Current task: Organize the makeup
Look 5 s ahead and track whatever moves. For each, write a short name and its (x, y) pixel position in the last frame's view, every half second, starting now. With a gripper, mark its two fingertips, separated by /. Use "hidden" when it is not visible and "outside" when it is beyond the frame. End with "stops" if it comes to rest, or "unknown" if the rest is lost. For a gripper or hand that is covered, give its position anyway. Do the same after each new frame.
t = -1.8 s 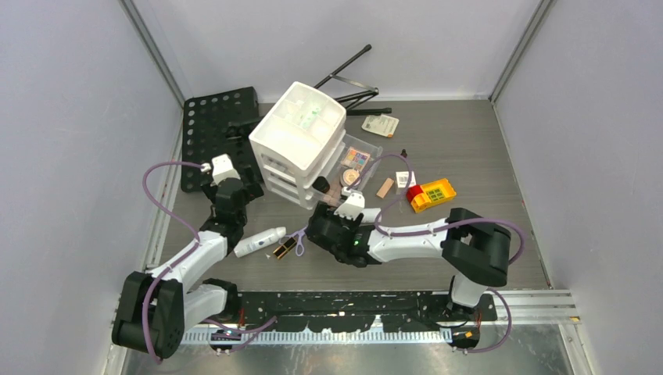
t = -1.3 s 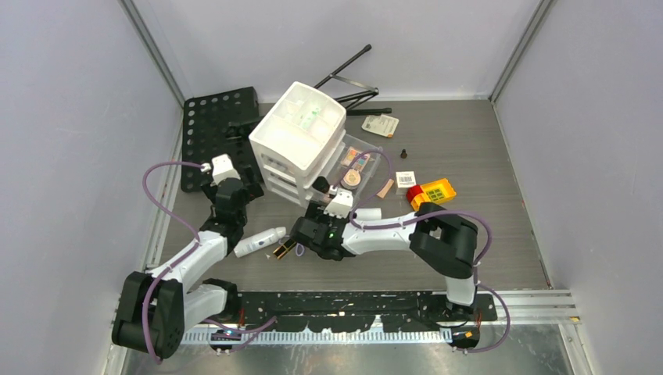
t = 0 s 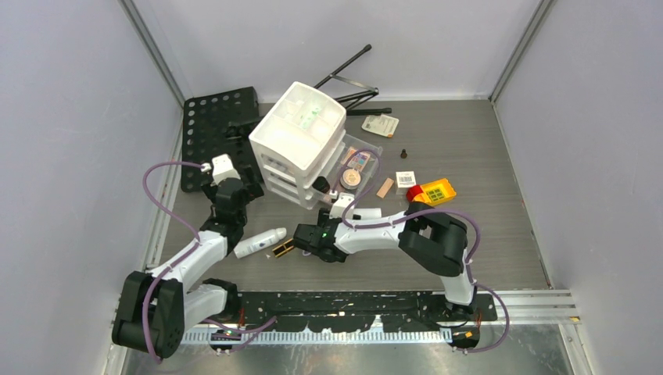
robot's right gripper: (331, 227)/(351, 232) (332, 228)/(351, 232) (337, 224)/(354, 228) (345, 232)/(364, 233) (339, 221)/(359, 219) (339, 169)/(359, 169) (349, 153)/(367, 153) (347, 150)/(368, 151) (345, 149)/(369, 149) (312, 195)/(336, 188) (285, 250)/(309, 234)

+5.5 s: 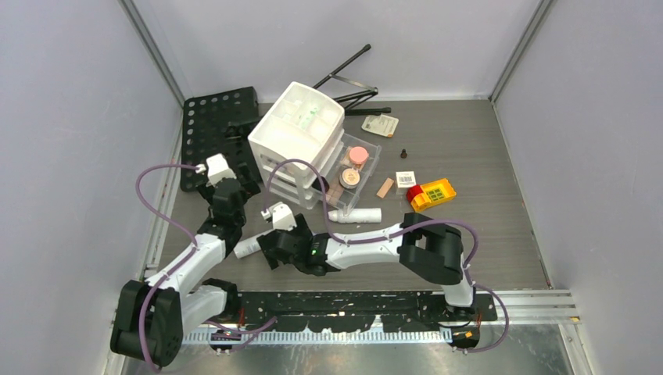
robot's right gripper: (272, 251)/(296, 237) (271, 253)/(296, 239) (275, 252)/(296, 240) (279, 236)/(304, 225) (312, 198)/(339, 192) (325, 175)/(352, 175) (326, 179)/(352, 181) (324, 179)/(352, 182) (330, 173)/(359, 175) (374, 173)/(403, 179) (391, 175)/(420, 183)

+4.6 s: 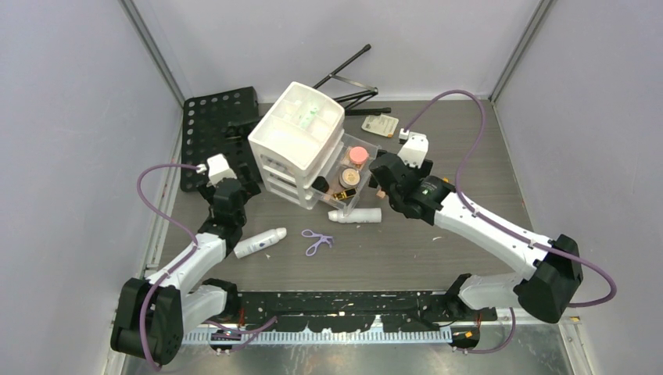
robot's left gripper: (219, 187)/(247, 175) (219, 187)/(247, 175) (219, 187)/(247, 175) (219, 187)/(247, 175) (220, 188)/(248, 176) (217, 187)/(245, 175) (207, 135)/(238, 121) (238, 90)/(268, 83) (259, 110)/(285, 105) (267, 117)/(290, 113) (270, 117)/(291, 113)
robot's right gripper: (380, 174)/(409, 180) (392, 176)/(421, 184) (393, 176)/(411, 182) (380, 180)/(395, 185) (396, 177)/(410, 182) (393, 166)/(409, 172) (394, 174)/(410, 180) (392, 179)/(408, 185) (390, 181)/(404, 186) (378, 179)/(390, 185) (358, 176)/(369, 182)

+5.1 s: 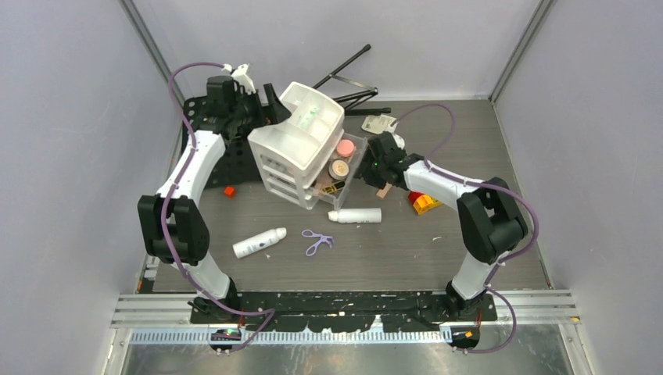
clear plastic drawer: (335, 169) (318, 164) (310, 162) stops
robot's left gripper: (270, 117)/(291, 113) (271, 117)/(292, 113) (271, 117)/(292, 113) (271, 117)/(292, 113) (271, 117)/(292, 113) (271, 117)/(291, 113) (276, 113)/(284, 112) (276, 110)/(277, 110) (269, 109)/(270, 109) stops
robot's right gripper: (354, 176)/(366, 182) (328, 173)/(339, 178) (324, 176)/(335, 180) (343, 160)/(354, 166) (338, 146)/(341, 152) (334, 146)/(335, 153) (333, 145)/(333, 153) (333, 146)/(333, 153) (332, 145)/(332, 153) (324, 138)/(323, 146) (322, 137)/(320, 146)

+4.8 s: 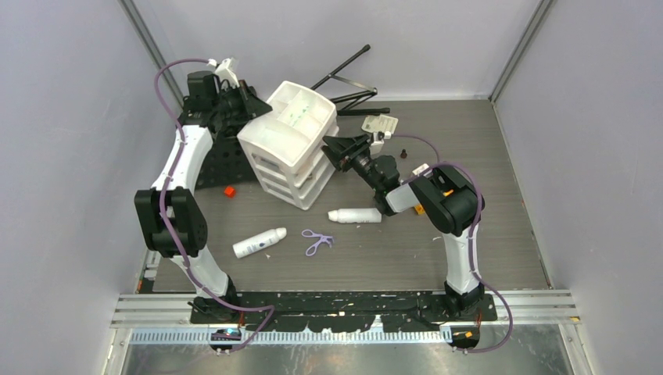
clear drawer with powder puffs: (300, 146) (299, 146) (300, 147) (310, 152) (322, 155) (334, 159) (338, 160) stops
robot's left gripper: (268, 109)/(269, 109) (266, 108)/(267, 108) (265, 108)/(266, 108) (265, 108)/(266, 108) (265, 108)/(266, 108) (270, 108)/(271, 108) (277, 109)/(280, 109) (271, 112)/(286, 108) (245, 102)/(268, 98) (221, 119)/(249, 113) (216, 120)/(245, 114)
robot's right gripper: (323, 138)/(321, 146) (320, 138)/(318, 146) (317, 140)/(316, 145) (327, 144)/(326, 149) (350, 152)/(349, 156) (371, 155)/(375, 164) (376, 170)/(391, 173) (325, 217)/(340, 205) (314, 244)/(325, 226) (321, 244)/(330, 225) (323, 246)/(329, 230)

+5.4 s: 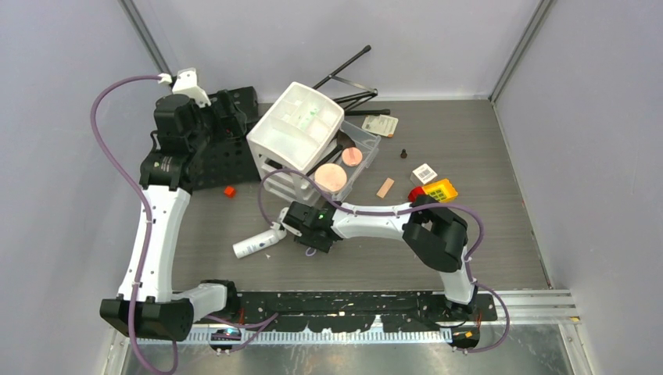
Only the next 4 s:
purple eyelash curler: (317, 241) (311, 242) (297, 229) (318, 171) hidden (335, 159) stops
robot's left gripper: (214, 121)/(244, 115) (214, 121)/(244, 115) (205, 124)/(236, 116) (204, 123)/(236, 115) (205, 124)/(236, 116) (206, 124)/(237, 116) (227, 114)/(256, 109) (254, 109)/(276, 105) (267, 109)/(281, 107)
robot's right gripper: (324, 244)/(327, 234) (324, 244)/(326, 238) (309, 237)/(312, 230) (328, 169)/(334, 165) (343, 163)/(349, 159) (342, 164)/(354, 157) (363, 152)/(376, 148) (377, 171)/(389, 170) (364, 174)/(375, 173)

